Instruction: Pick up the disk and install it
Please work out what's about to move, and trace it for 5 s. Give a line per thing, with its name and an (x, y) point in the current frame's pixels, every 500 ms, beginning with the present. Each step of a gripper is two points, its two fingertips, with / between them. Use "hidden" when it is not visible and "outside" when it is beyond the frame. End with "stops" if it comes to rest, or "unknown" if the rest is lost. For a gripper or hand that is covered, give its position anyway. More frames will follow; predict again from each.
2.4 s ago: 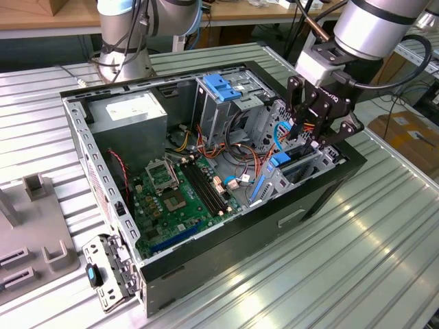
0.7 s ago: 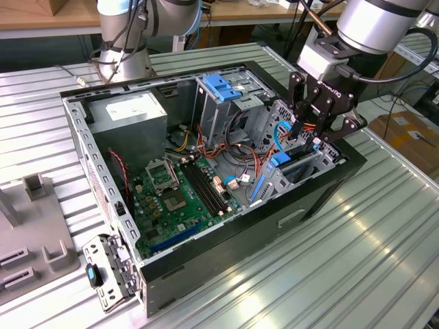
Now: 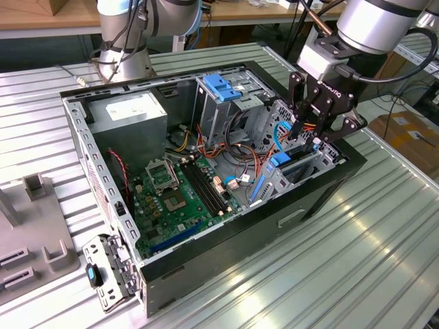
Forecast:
gripper: (295, 134)/(309, 147) (296, 134)/(309, 146) (299, 132)/(311, 144) (296, 127)/(309, 139) (295, 125)/(308, 137) (294, 125)/(306, 137) (294, 127)/(307, 138) stops

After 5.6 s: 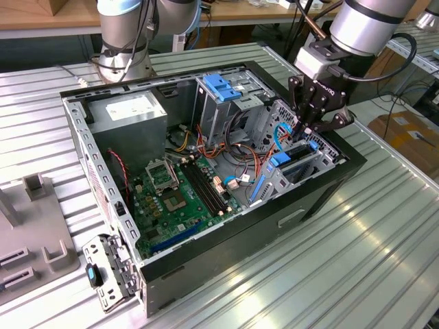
gripper: (298, 134)/(300, 136) (298, 135)/(300, 137) (297, 136)/(300, 138) (299, 138)/(301, 140) (298, 140)/(300, 142) stops

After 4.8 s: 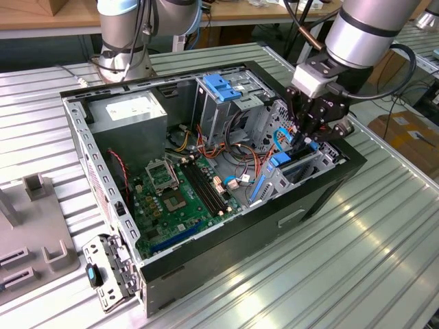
gripper: (298, 143)/(301, 145) (298, 143)/(300, 146) (297, 144)/(300, 146) (297, 145)/(299, 147) (297, 145)/(299, 147) (293, 141)/(303, 150) (294, 141)/(304, 150) (297, 135)/(307, 144) (298, 133)/(309, 142) stops

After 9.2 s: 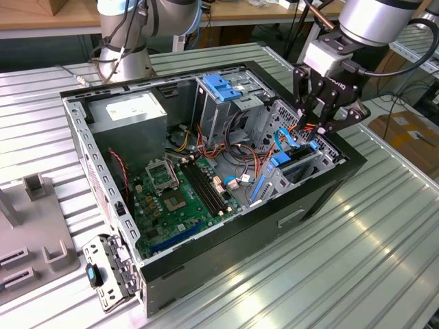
gripper: (302, 127)/(313, 136) (303, 127)/(314, 136) (303, 126)/(314, 136) (305, 126)/(316, 135) (307, 125)/(318, 134) (311, 123)/(322, 132) (314, 122)/(324, 131) (316, 121)/(327, 130) stops

